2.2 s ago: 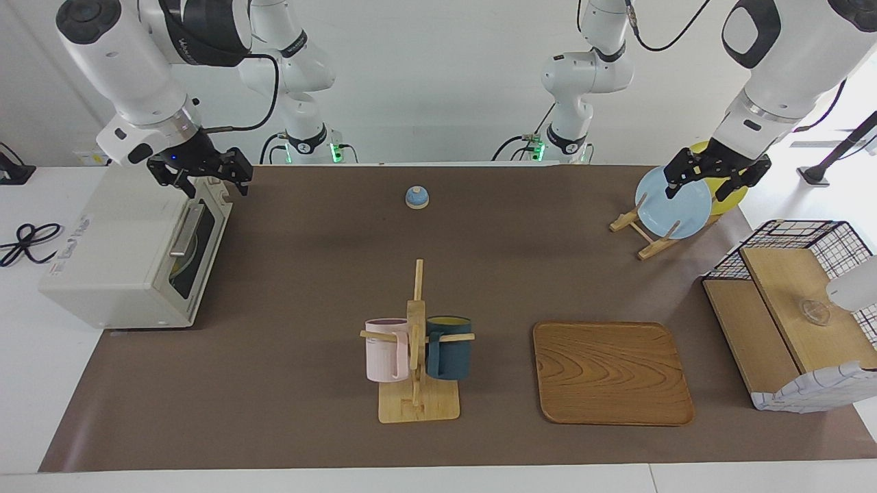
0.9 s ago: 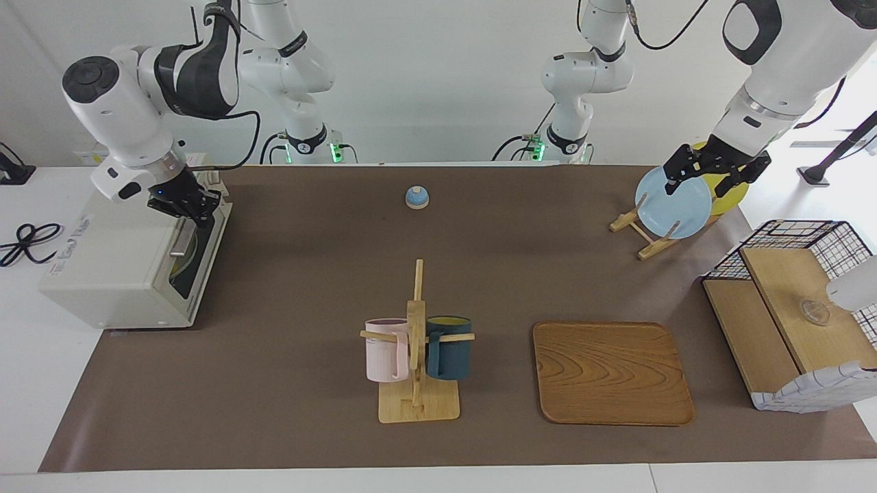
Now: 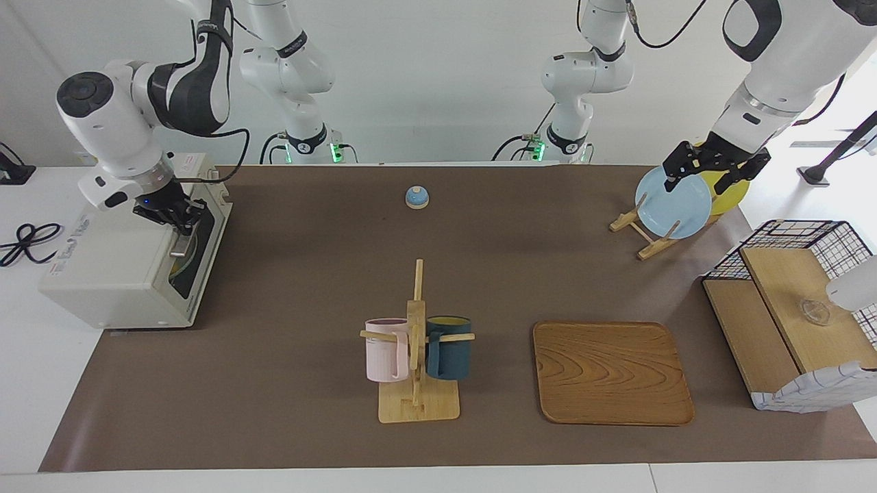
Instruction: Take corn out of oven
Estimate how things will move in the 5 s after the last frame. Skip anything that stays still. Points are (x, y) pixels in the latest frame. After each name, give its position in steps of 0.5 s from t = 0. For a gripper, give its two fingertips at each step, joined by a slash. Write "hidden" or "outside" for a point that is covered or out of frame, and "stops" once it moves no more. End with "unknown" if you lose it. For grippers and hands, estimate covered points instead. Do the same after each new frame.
toaster oven door: (196, 252) (198, 252) (216, 256) (231, 263) (238, 268) stops
light green plate: hidden hidden (181, 257) (186, 257) (189, 257) (192, 257) (193, 257) (194, 257) (195, 257) (203, 260) (251, 264)
yellow corn cob: hidden hidden (174, 251) (183, 250) (189, 249) (192, 249) (193, 250) (194, 252) (195, 254) (204, 256) (239, 261)
robot's right gripper: (186, 231)/(186, 231) (193, 233)/(193, 233) (236, 247)/(236, 247) (264, 266)/(265, 266) (275, 277)/(276, 277) (276, 280)/(277, 280) (270, 274)/(282, 274) (236, 250)/(255, 251) (227, 254)/(245, 255) (236, 253)/(238, 253) (289, 247)/(290, 247)

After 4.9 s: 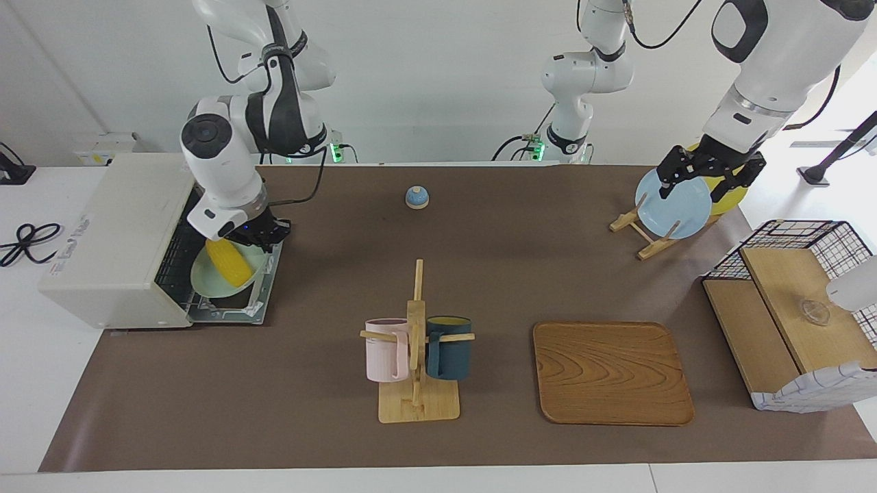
toaster oven door: (240, 270) (240, 270) (240, 270) (240, 270) (240, 270) (240, 270) (236, 267) (226, 260) (206, 254) (196, 252) (196, 252)
light green plate: (227, 267) (312, 264) (400, 267) (418, 269) stops
yellow corn cob: (226, 259) (298, 262) (389, 262) (407, 265) (407, 266) (407, 266) (407, 266) (408, 268) (408, 268) (413, 270) (449, 277)
robot's left gripper: (666, 196)/(714, 198) (666, 196)/(714, 199) (663, 195)/(710, 197) (658, 194)/(705, 196) (621, 196)/(666, 200) (507, 202)/(549, 207) (421, 237)/(460, 239) (398, 269)/(435, 271) (392, 271)/(428, 273) (396, 273)/(425, 275) (439, 279)/(459, 277)
robot's right gripper: (268, 250)/(269, 250) (379, 242)/(380, 242) (453, 269)/(454, 269) (453, 266)/(466, 268) (368, 266)/(368, 266) (307, 275)/(308, 275) (282, 280)/(282, 280) (269, 267)/(270, 267) (204, 236)/(205, 236) (190, 212)/(190, 212) (198, 192)/(212, 191)

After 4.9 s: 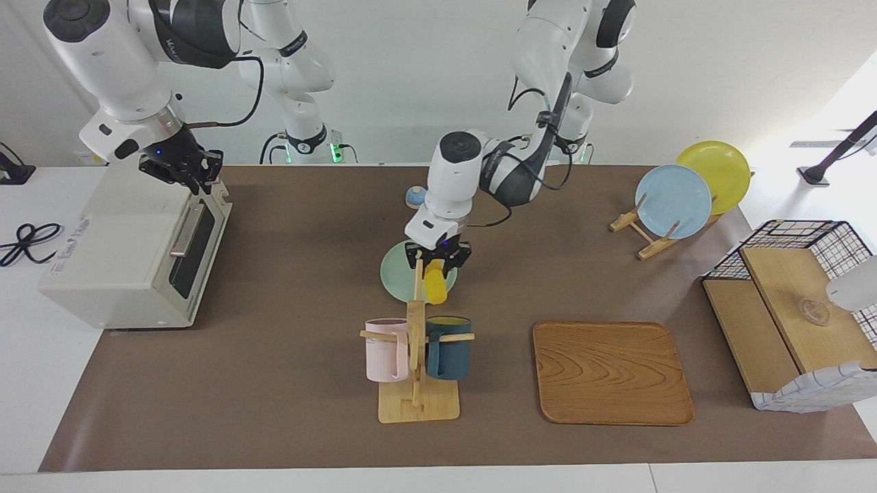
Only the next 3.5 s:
yellow corn cob: (430, 274) (552, 293) (597, 351) (609, 377) (597, 377) (589, 377) stops
robot's left gripper: (425, 279)/(445, 278) (543, 302)/(564, 298) (600, 369)/(621, 366) (605, 388)/(626, 386) (604, 359)/(646, 358) (638, 264)/(684, 263) (667, 167)/(716, 168) (657, 167)/(704, 167)
robot's right gripper: (197, 191)/(207, 190) (192, 191)/(238, 186) (193, 190)/(243, 187) (191, 191)/(241, 188) (186, 190)/(236, 187) stops

